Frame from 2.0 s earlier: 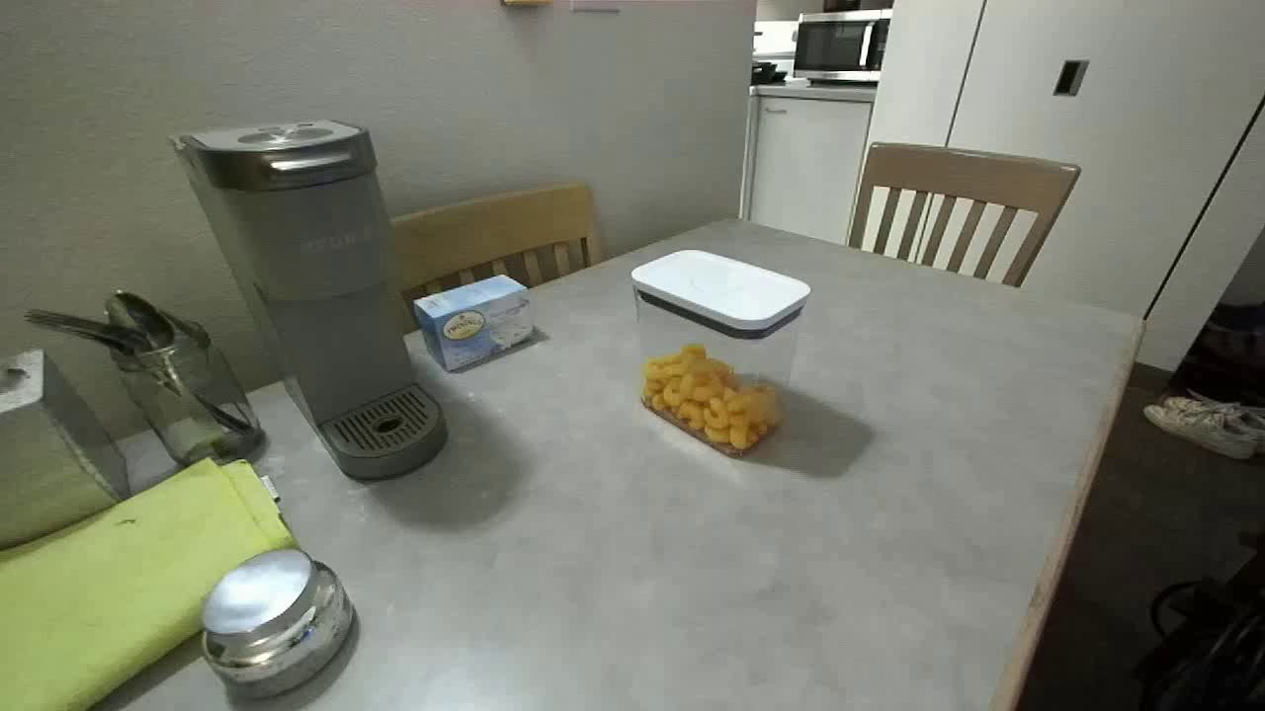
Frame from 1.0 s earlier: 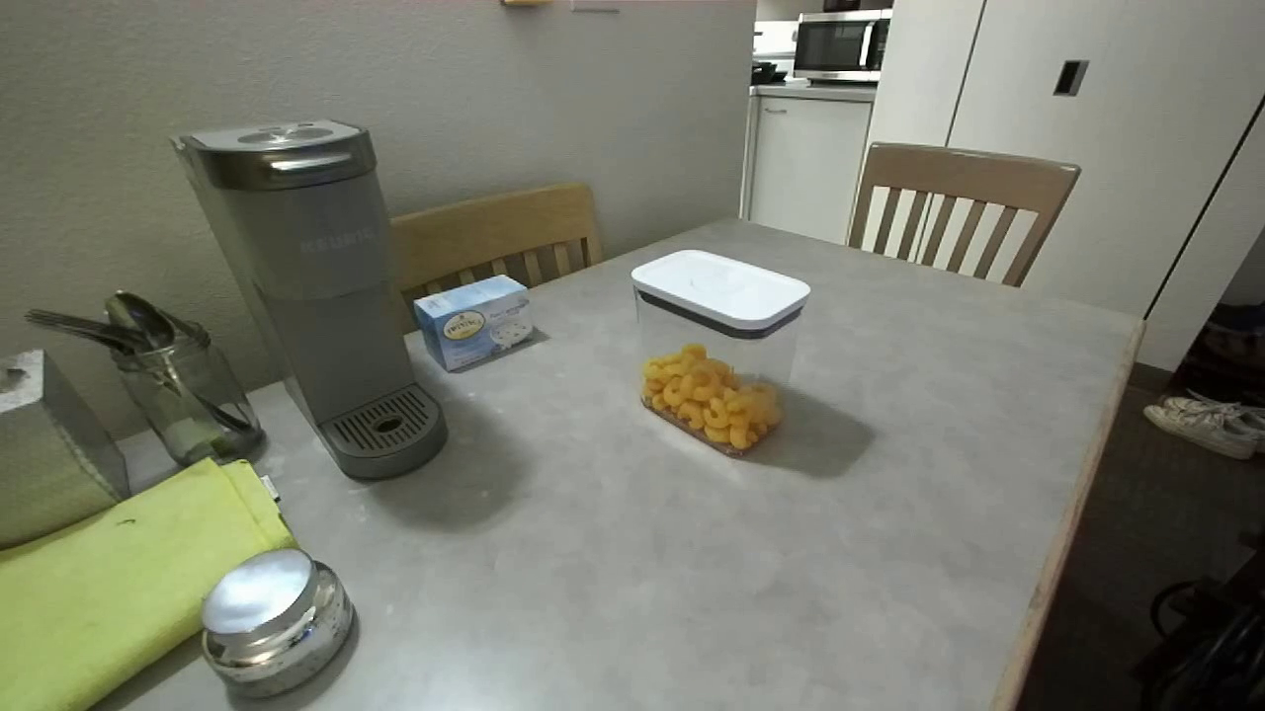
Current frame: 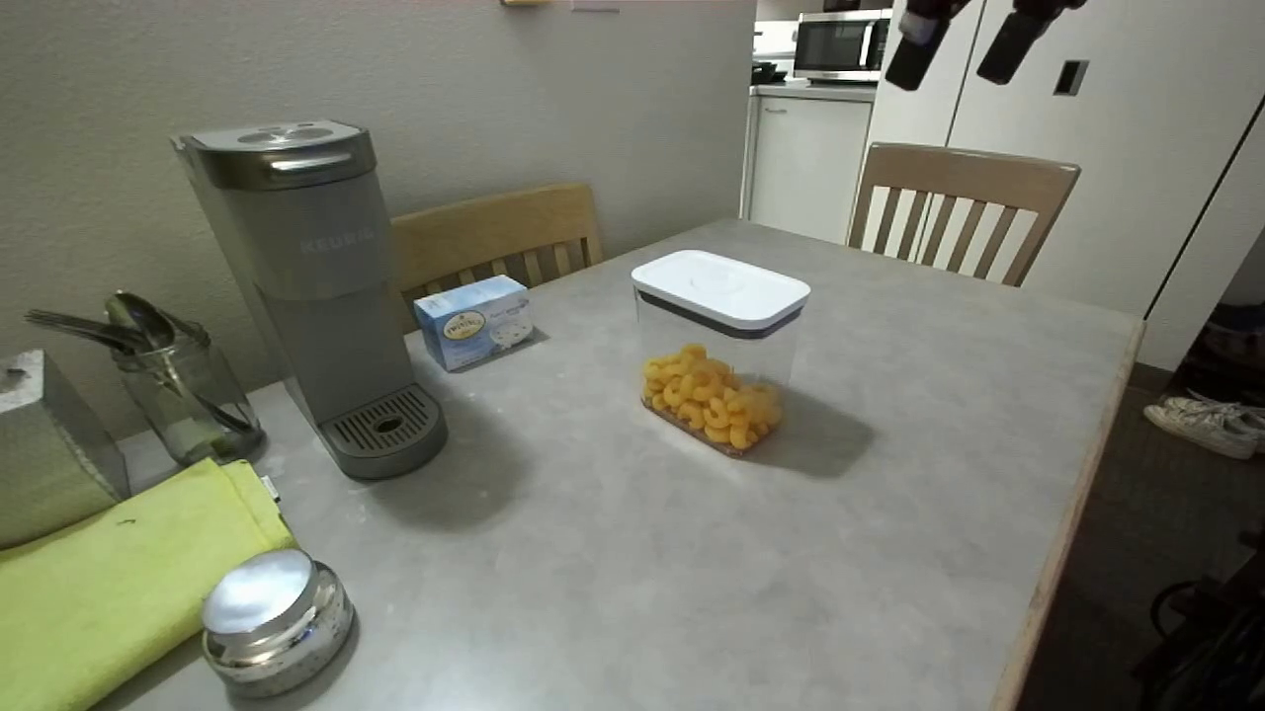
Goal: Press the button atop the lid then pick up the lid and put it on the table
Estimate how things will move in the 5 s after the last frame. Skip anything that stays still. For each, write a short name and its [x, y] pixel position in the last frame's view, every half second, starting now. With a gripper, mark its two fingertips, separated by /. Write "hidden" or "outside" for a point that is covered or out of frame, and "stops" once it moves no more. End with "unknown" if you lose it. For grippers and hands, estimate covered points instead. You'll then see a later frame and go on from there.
gripper: [984, 79]/[902, 84] [877, 105]/[797, 110] [814, 106]/[737, 110] [809, 108]/[732, 112] [805, 106]/[737, 111] [779, 114]/[723, 118] [749, 131]/[728, 132] [721, 151]/[721, 151] [721, 176]/[720, 176] [727, 216]/[727, 216] [724, 245]/[723, 245]

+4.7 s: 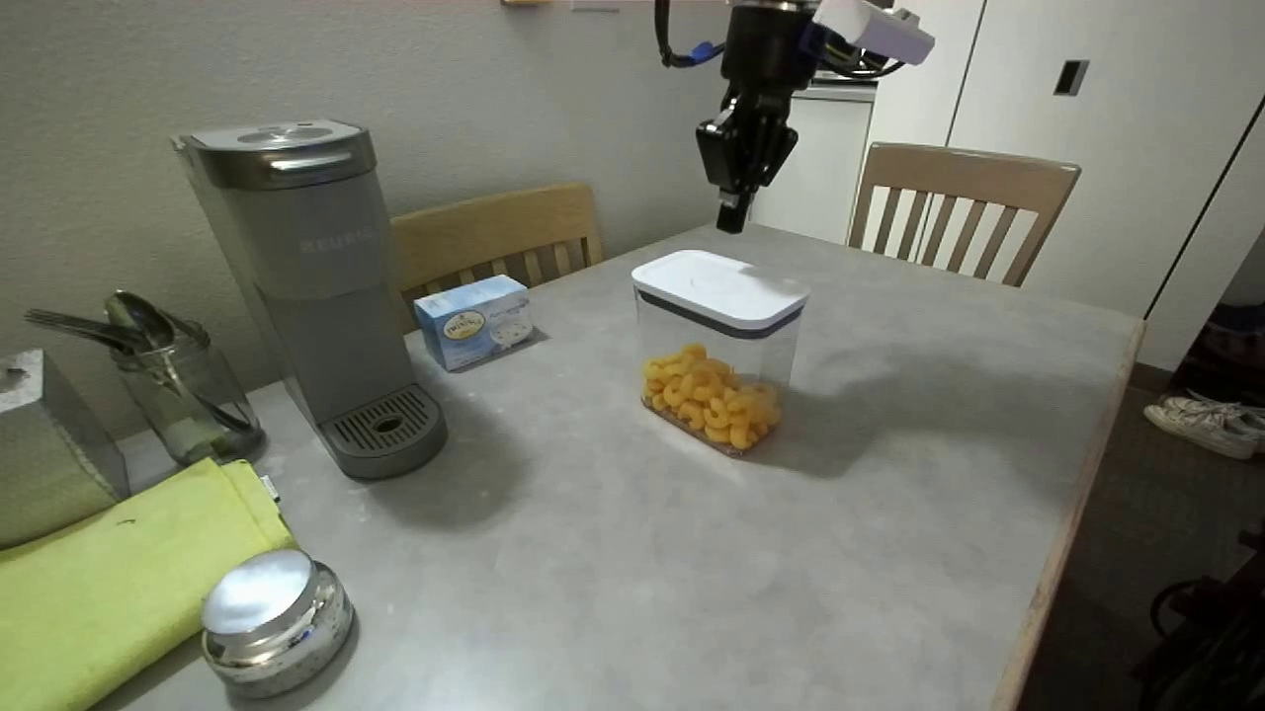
white container lid: [721, 292] [721, 292] [720, 292] [718, 292] [727, 291] [738, 288] [746, 284] stops
clear container with yellow snacks: [715, 369] [715, 369] [715, 369] [714, 369] [723, 367] [734, 363] [742, 358] stops
gripper: [728, 229]/[728, 229] [720, 250]/[720, 250] [720, 268]/[719, 268] [718, 281]/[717, 281] [724, 283]/[723, 283] [741, 281]/[740, 281] [751, 266]/[750, 266] [771, 186]/[770, 186] [782, 152]/[757, 159] [796, 191]/[748, 206] [794, 230]/[746, 248]

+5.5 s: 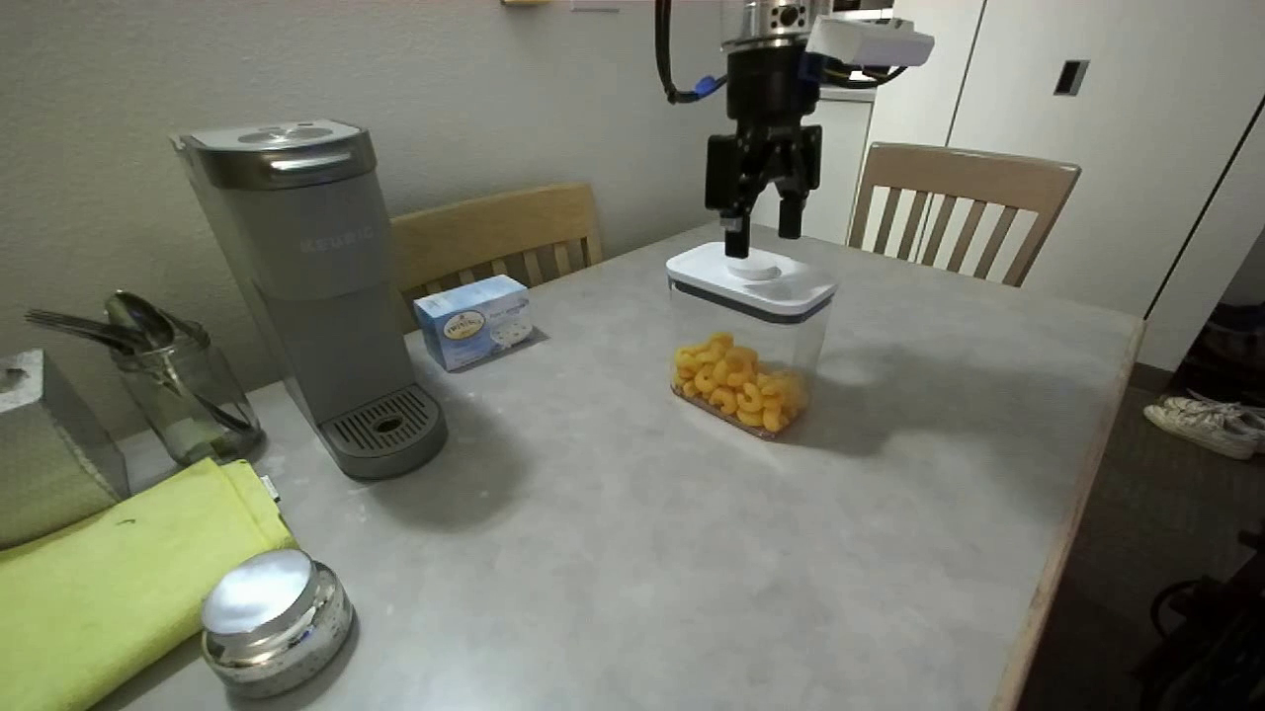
white container lid: [751, 280] [751, 280] [751, 280] [751, 280] [751, 280] [751, 280] [751, 280] [751, 280] [761, 274] [763, 253] [754, 229]
gripper: [785, 239]/[738, 256] [777, 244]/[730, 262] [772, 251]/[729, 269] [763, 246]/[724, 261] [760, 243]/[723, 257] [763, 250]/[726, 265] [759, 261]/[732, 273] [759, 261]/[732, 273] [767, 256]/[740, 268] [770, 233]/[742, 245] [763, 208]/[734, 218]

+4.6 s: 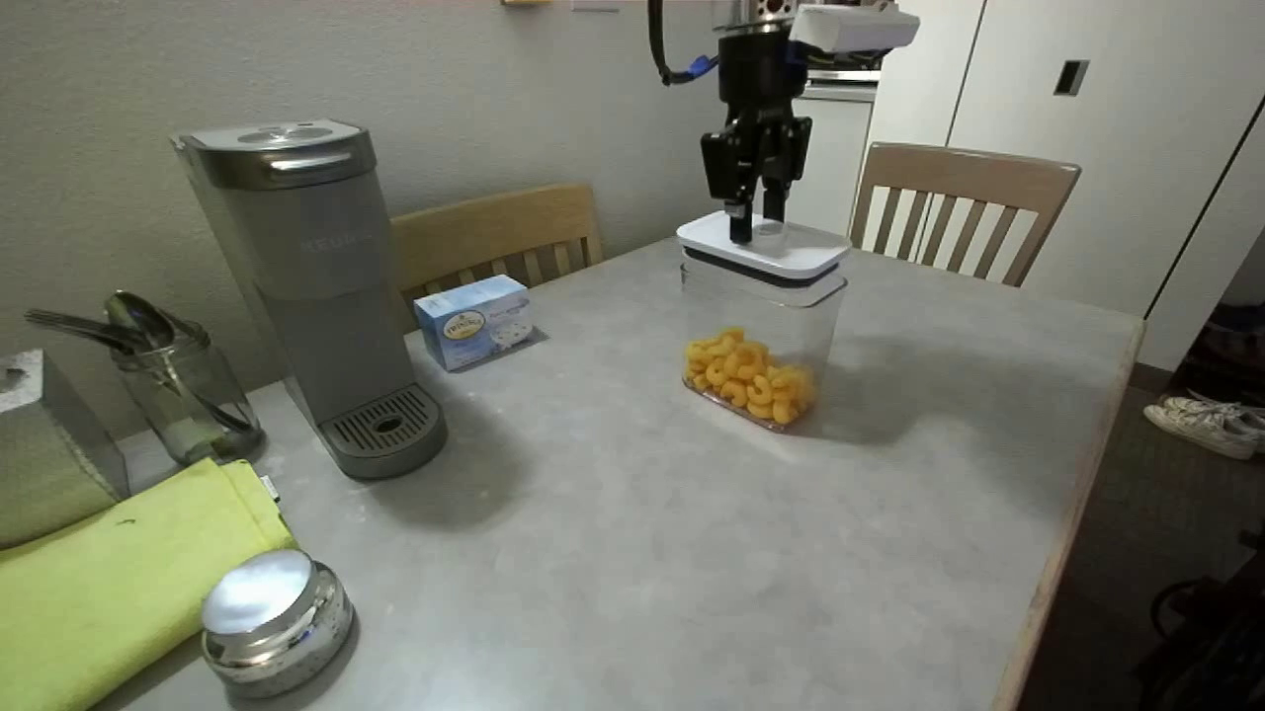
white container lid: [763, 249] [753, 224] [747, 208] [745, 194] [765, 158] [806, 130] [830, 140] [839, 179] [846, 226] [851, 274] [851, 302]
gripper: [769, 228]/[741, 239] [761, 203]/[732, 214] [754, 187]/[725, 197] [754, 175]/[725, 185] [766, 136]/[740, 146] [812, 106]/[794, 115] [843, 118]/[827, 123] [841, 158]/[826, 165] [855, 209]/[841, 217] [857, 256]/[843, 266] [854, 293]/[841, 304]

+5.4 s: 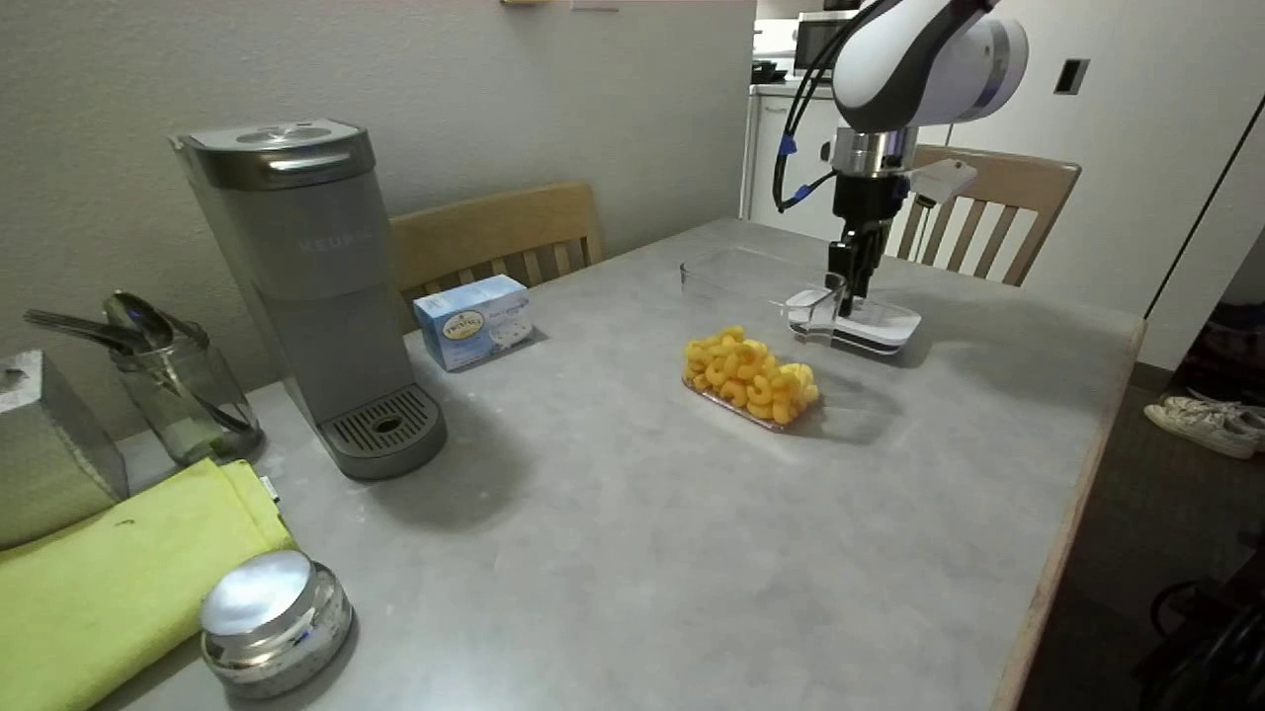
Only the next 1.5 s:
gripper: [856, 302]/[843, 313] [858, 299]/[843, 312] [857, 268]/[834, 286] [853, 216]/[829, 232]

